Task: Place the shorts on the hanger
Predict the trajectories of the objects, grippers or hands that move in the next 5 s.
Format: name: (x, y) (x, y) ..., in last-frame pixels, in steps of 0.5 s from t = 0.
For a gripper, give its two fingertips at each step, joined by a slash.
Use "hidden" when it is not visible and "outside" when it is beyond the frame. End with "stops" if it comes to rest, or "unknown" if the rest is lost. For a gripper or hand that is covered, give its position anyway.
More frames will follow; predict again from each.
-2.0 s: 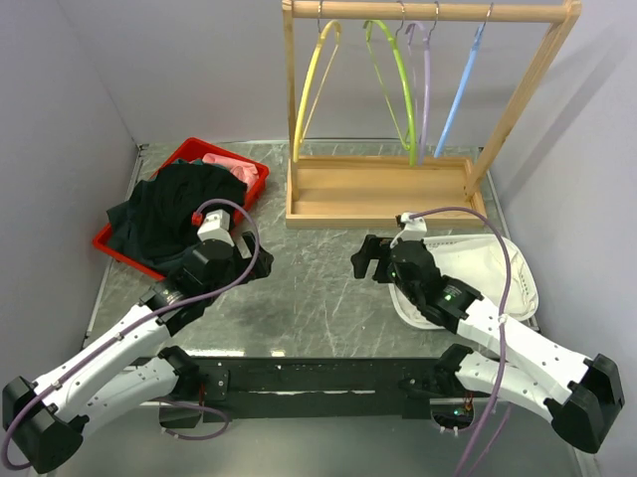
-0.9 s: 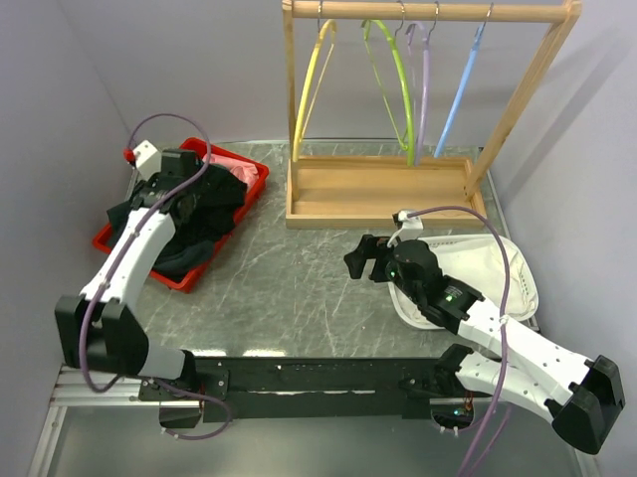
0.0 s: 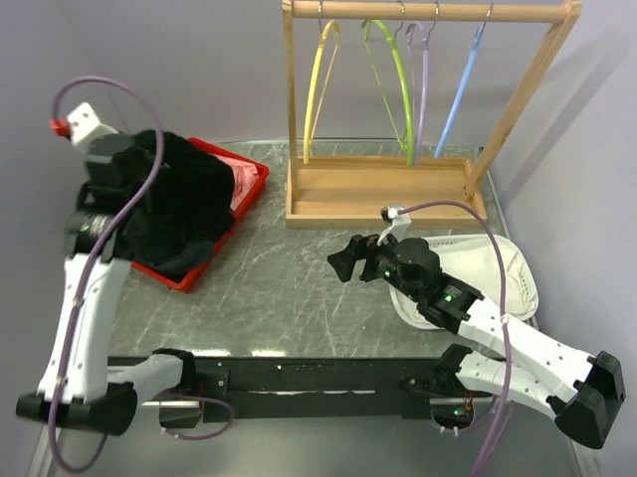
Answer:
black shorts: (179, 197) (181, 199) (174, 207) (202, 206) (311, 266) (326, 291) (327, 291) (329, 291) (332, 283) (303, 251) (301, 284)
robot's left gripper: (150, 157)/(151, 156) (158, 155)/(159, 154) (153, 177)/(154, 177) (178, 184)/(179, 184) (254, 225)/(256, 225) (275, 282)/(296, 280) (280, 309)/(301, 307) (281, 307)/(304, 305) (282, 280)/(283, 280) (241, 223)/(242, 223) (271, 280)/(273, 280)
robot's right gripper: (329, 257)/(357, 250) (275, 253)/(304, 232) (203, 212)/(242, 189) (260, 196)/(260, 196) (315, 236)/(316, 235) (368, 263)/(370, 263) (369, 262)/(371, 262) (369, 262)/(371, 262) (376, 259)/(378, 259) (372, 221)/(373, 221) (371, 277)/(372, 277)

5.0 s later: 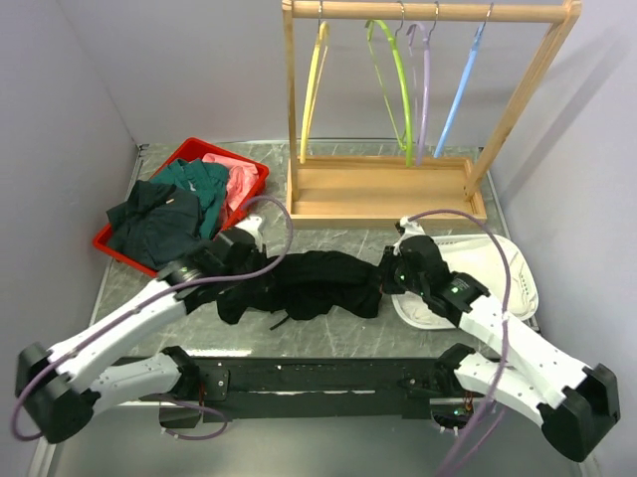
blue hanger: (462, 84) (462, 84) (462, 84) (462, 84) (464, 85) (468, 85) (469, 86) (477, 84) (486, 94) (477, 132) (455, 193)
robot's left gripper: (271, 280)/(273, 280) (287, 275)/(307, 276) (267, 270)/(294, 268) (255, 272)/(282, 270) (255, 272)/(281, 270) (255, 271)/(281, 270) (255, 271)/(282, 270) (256, 271)/(282, 271) (256, 272)/(282, 271) (256, 275)/(282, 273) (262, 296)/(283, 290)
robot's right gripper: (371, 277)/(372, 278) (375, 258)/(400, 259) (418, 214)/(453, 224) (480, 88)/(512, 110) (462, 72)/(486, 88) (459, 93)/(475, 102) (462, 106)/(471, 110) (467, 103)/(471, 104) (478, 107)/(482, 109) (479, 148)/(483, 149) (464, 221)/(467, 222)

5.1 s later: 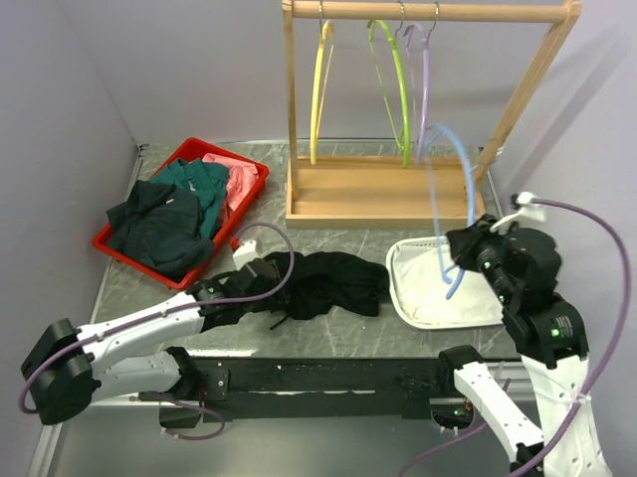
black shorts: (302, 284) (302, 284) (302, 283) (302, 280) (302, 279) (302, 278) (302, 278) (301, 278) (300, 278) (294, 278) (287, 280)
blue hanger: (451, 205) (401, 242) (382, 252) (368, 276) (364, 282) (363, 277) (362, 272) (359, 274) (357, 272) (353, 277) (340, 287)
robot's left gripper: (265, 298)/(286, 293) (272, 283)/(285, 280) (267, 271)/(274, 269) (266, 249)/(270, 248) (272, 245)/(272, 245) (272, 247)/(272, 247) (270, 245)/(270, 245) (270, 241)/(270, 241) (269, 243)/(269, 243) (267, 240)/(267, 240) (269, 236)/(269, 236)
robot's right gripper: (448, 231)/(451, 232) (406, 262)/(409, 262) (393, 279)/(396, 279) (382, 302)/(384, 301) (379, 307)/(382, 306) (379, 299)/(382, 298) (378, 295)/(381, 294) (376, 297)/(379, 296) (374, 290)/(377, 289) (370, 303)/(373, 301) (369, 303)/(371, 301)

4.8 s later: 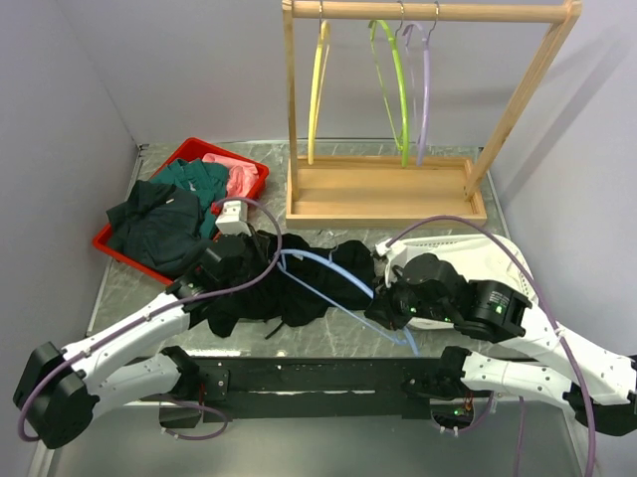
black shorts: (288, 280) (285, 280) (282, 277) (279, 265) (273, 262) (273, 260) (273, 260) (275, 267) stops
blue hanger: (344, 289) (332, 282) (325, 275) (317, 263) (302, 256) (299, 254) (299, 253) (297, 262) (297, 265) (295, 262) (295, 257)
robot's left gripper: (267, 238)/(267, 238) (267, 239)/(267, 239) (282, 223)/(282, 223) (286, 236)/(290, 238) (260, 229)/(285, 242) (288, 227)/(315, 244) (302, 224)/(318, 234) (306, 234)/(306, 234) (292, 231)/(292, 231) (286, 228)/(286, 228) (285, 222)/(285, 222)
robot's right gripper: (365, 313)/(368, 311) (359, 304)/(362, 302) (361, 306)/(362, 303) (342, 296)/(344, 293) (325, 290)/(328, 287) (322, 287)/(324, 285) (321, 287)/(323, 284) (322, 290)/(325, 286) (345, 266)/(355, 261) (335, 275)/(343, 274) (319, 269)/(327, 268)

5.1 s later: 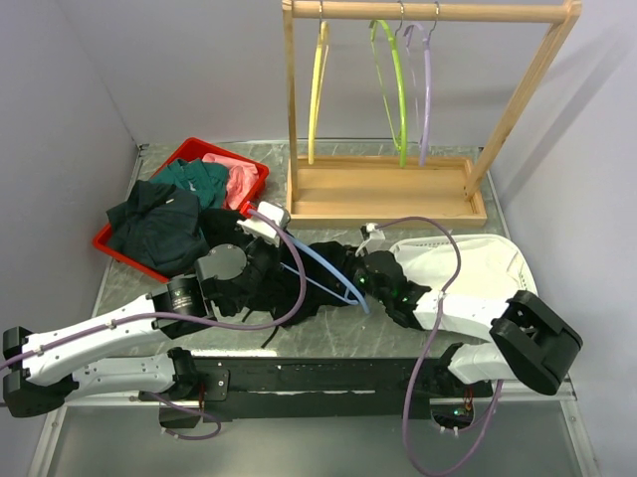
black shorts: (275, 267) (275, 267) (275, 266) (279, 261) (281, 258) (281, 262) (283, 264) (287, 260) (296, 258) (312, 261) (310, 272)
blue hanger: (296, 256) (297, 258) (297, 254) (297, 234) (294, 222) (286, 225) (282, 230) (285, 228) (290, 226) (302, 224) (301, 242)
robot's left gripper: (285, 222)/(285, 222) (286, 222)/(286, 223) (284, 217)/(284, 217) (267, 195)/(267, 196) (275, 188)/(275, 188) (259, 193)/(259, 193) (260, 201)/(260, 201) (266, 198)/(266, 198) (270, 198)/(270, 198) (291, 190)/(291, 190) (299, 214)/(299, 214)
robot's right gripper: (320, 266)/(328, 266) (316, 262)/(324, 262) (313, 254)/(319, 254) (339, 248)/(339, 248) (373, 265)/(373, 265) (379, 268)/(379, 268) (385, 259)/(385, 259) (368, 250)/(368, 250) (336, 220)/(336, 220) (340, 211)/(340, 211) (351, 229)/(364, 228)

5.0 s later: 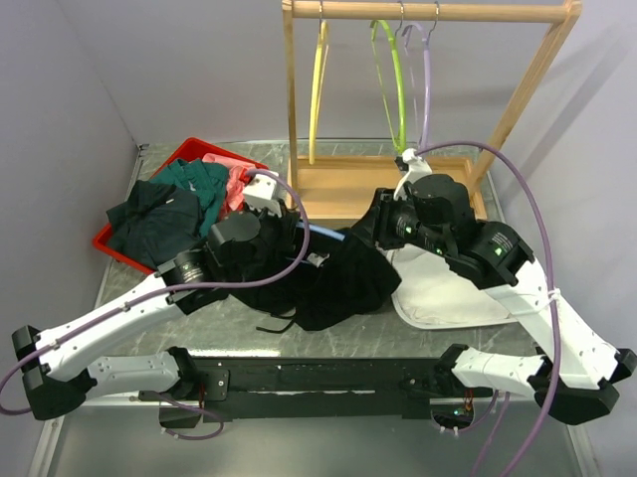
black shorts: (311, 271) (302, 282) (302, 282) (304, 284) (316, 290) (338, 282) (362, 264) (405, 222) (430, 198) (446, 182) (461, 166)
blue hanger: (302, 241) (294, 250) (294, 252) (303, 253) (329, 258) (369, 244) (409, 217) (449, 168) (470, 137) (484, 114) (497, 92)
robot's left gripper: (299, 213)/(299, 213) (291, 220)/(291, 220) (293, 221)/(293, 222) (298, 221)/(298, 221) (273, 203)/(308, 215) (262, 200)/(290, 208) (257, 203)/(286, 209) (254, 206)/(282, 213) (249, 204)/(280, 214) (250, 208)/(281, 220) (250, 207)/(281, 219)
robot's right gripper: (352, 228)/(363, 227) (364, 254)/(378, 249) (342, 274)/(355, 264) (340, 275)/(341, 274) (362, 286)/(366, 283) (402, 276)/(406, 275) (423, 246)/(428, 248) (463, 191)/(467, 194) (480, 153)/(485, 155) (508, 118)/(515, 119) (509, 119)/(515, 120)

